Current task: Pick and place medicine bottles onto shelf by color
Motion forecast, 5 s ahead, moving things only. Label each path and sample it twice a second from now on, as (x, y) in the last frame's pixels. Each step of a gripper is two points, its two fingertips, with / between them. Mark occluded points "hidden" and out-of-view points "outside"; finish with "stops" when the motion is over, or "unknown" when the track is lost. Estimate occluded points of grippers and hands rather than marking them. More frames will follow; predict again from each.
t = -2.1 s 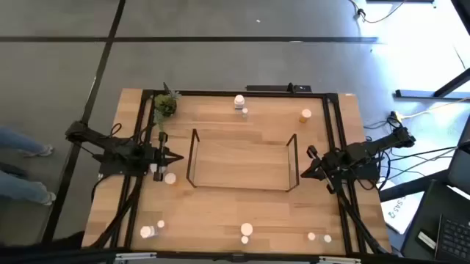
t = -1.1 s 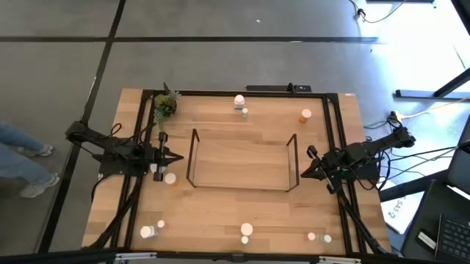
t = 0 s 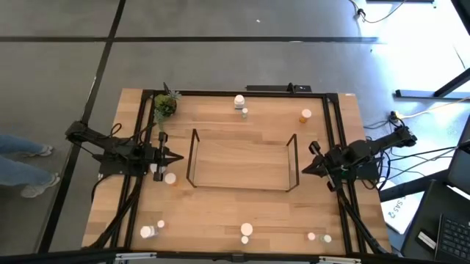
robot's left gripper: (184, 158)/(184, 158) (184, 158)/(184, 158) (184, 158)/(184, 158) (184, 158)/(184, 158) (184, 158)/(184, 158) (181, 152)/(181, 152) (185, 152)/(185, 152) (194, 156)/(194, 156) (194, 160)/(194, 160) stops
robot's right gripper: (302, 172)/(302, 172) (296, 158)/(296, 158) (290, 145)/(290, 145) (288, 138)/(288, 138) (299, 144)/(299, 144) (313, 154)/(313, 154) (313, 157)/(313, 154) (318, 162)/(319, 153) (319, 167)/(320, 159) (319, 173)/(321, 165) (316, 172)/(318, 165)

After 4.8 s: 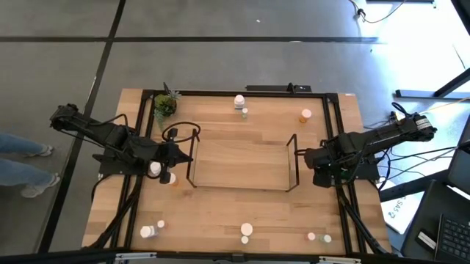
robot's right gripper: (317, 173)/(318, 166) (316, 172)/(318, 162) (313, 169)/(315, 160) (312, 169)/(315, 159) (313, 170)/(316, 160) (314, 164)/(320, 155) (316, 161)/(326, 158) (316, 164)/(326, 160) (315, 165)/(325, 161) (313, 166)/(323, 161) (310, 166)/(319, 161)

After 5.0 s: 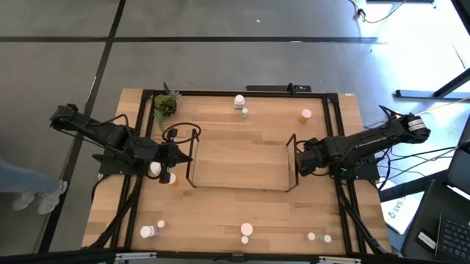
robot's right gripper: (310, 166)/(319, 161) (310, 165)/(319, 161) (311, 167)/(320, 163) (311, 166)/(318, 163) (311, 163)/(317, 161) (317, 161)/(322, 158) (315, 149)/(320, 145) (306, 124)/(311, 120) (279, 114)/(282, 109) (257, 126)/(257, 120) (245, 126)/(246, 121)

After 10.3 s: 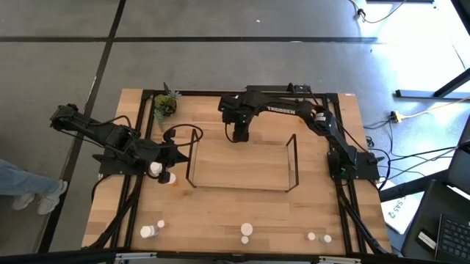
robot's right gripper: (240, 129)/(240, 124) (246, 141)/(246, 135) (253, 148)/(253, 142) (273, 160)/(275, 155) (273, 175)/(276, 171) (273, 178)/(276, 173) (274, 181)/(276, 176) stops

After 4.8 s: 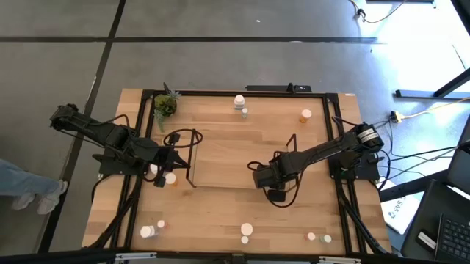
robot's left gripper: (191, 168)/(191, 168) (191, 168)/(191, 168) (191, 168)/(191, 168) (191, 168)/(191, 168) (191, 167)/(191, 167) (192, 162)/(192, 162) (193, 159)/(193, 159) (198, 139)/(198, 139) (197, 129)/(197, 129) stops
robot's right gripper: (275, 183)/(276, 176) (276, 183)/(277, 174) (279, 182)/(280, 173) (280, 181)/(281, 171) (282, 168)/(285, 158) (279, 155)/(282, 146) (269, 154)/(270, 144) (258, 132)/(260, 122) (248, 119)/(251, 110) (241, 118)/(244, 110) (243, 118)/(245, 110)

